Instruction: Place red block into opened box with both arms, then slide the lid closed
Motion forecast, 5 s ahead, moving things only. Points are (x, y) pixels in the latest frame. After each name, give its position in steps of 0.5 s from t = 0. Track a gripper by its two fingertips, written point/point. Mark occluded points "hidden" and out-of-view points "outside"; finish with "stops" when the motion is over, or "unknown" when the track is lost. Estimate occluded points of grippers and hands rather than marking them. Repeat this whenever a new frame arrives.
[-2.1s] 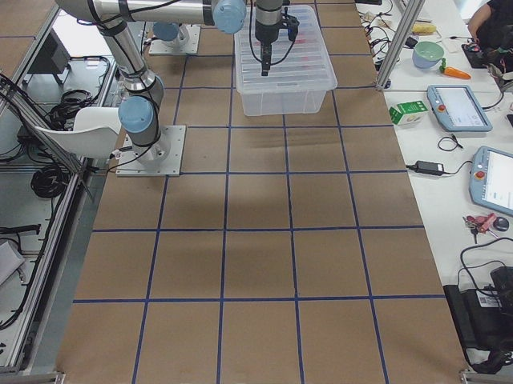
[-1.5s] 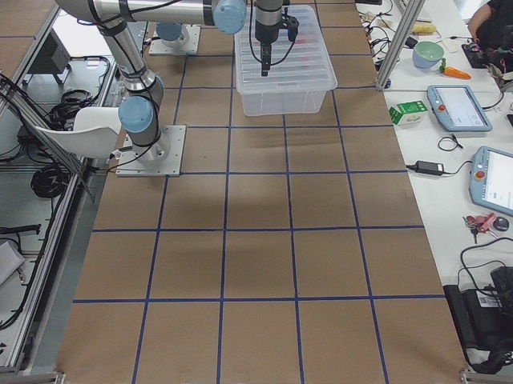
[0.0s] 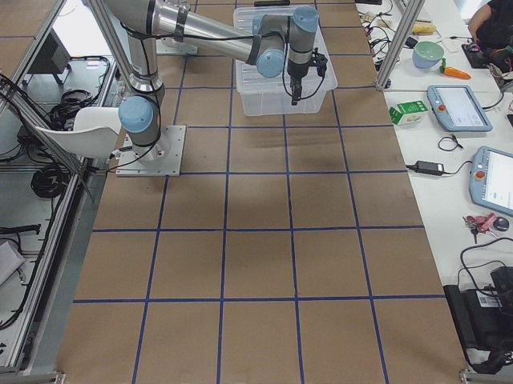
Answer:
clear plastic box lid: (281, 46) (282, 52) (283, 57) (284, 63) (284, 69) (285, 72) stops
robot's left gripper: outside outside outside/(293, 5) (285, 10)/(291, 16) (282, 12)/(288, 18) (283, 17)/(287, 20) outside/(291, 2) outside (284, 4)/(285, 8) (280, 20)/(281, 24) (280, 24)/(281, 29)
robot's right gripper: (293, 88)/(294, 104) (295, 94)/(296, 111) (297, 102)/(298, 119) (298, 109)/(298, 126) (299, 117)/(299, 134) (298, 121)/(299, 138) (298, 119)/(299, 137) (289, 102)/(290, 120) (274, 83)/(274, 101) (269, 82)/(269, 100) (269, 84)/(269, 102)

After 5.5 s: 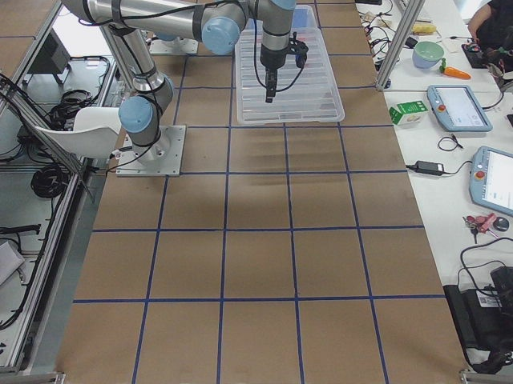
clear plastic box lid: (285, 74) (285, 74) (285, 74) (285, 74) (285, 74) (284, 73) (284, 72) (283, 69) (282, 60) (281, 51) (280, 47)
robot's left gripper: (286, 7)/(290, 16) outside outside outside outside stops
robot's right gripper: (269, 84)/(269, 102) (269, 81)/(269, 99) (272, 84)/(272, 102) (284, 107)/(283, 125) (289, 119)/(290, 138) (289, 126)/(290, 145) (284, 126)/(284, 145) (282, 121)/(283, 140) (283, 109)/(283, 126) (283, 97)/(282, 114) (281, 93)/(281, 109)

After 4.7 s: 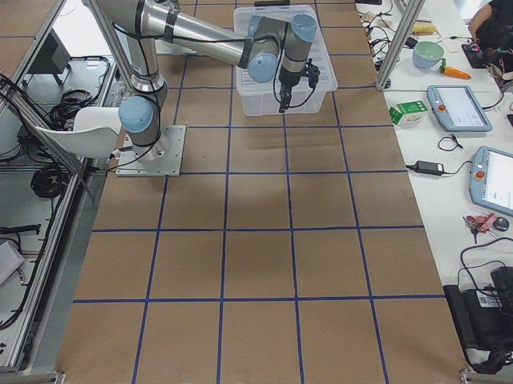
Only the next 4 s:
robot's right gripper: (282, 95)/(281, 112) (281, 93)/(281, 109) (281, 92)/(281, 108) (281, 91)/(281, 107) (284, 89)/(284, 105) (287, 70)/(287, 87) (275, 54)/(273, 71) (271, 54)/(270, 70) (270, 55)/(268, 71)

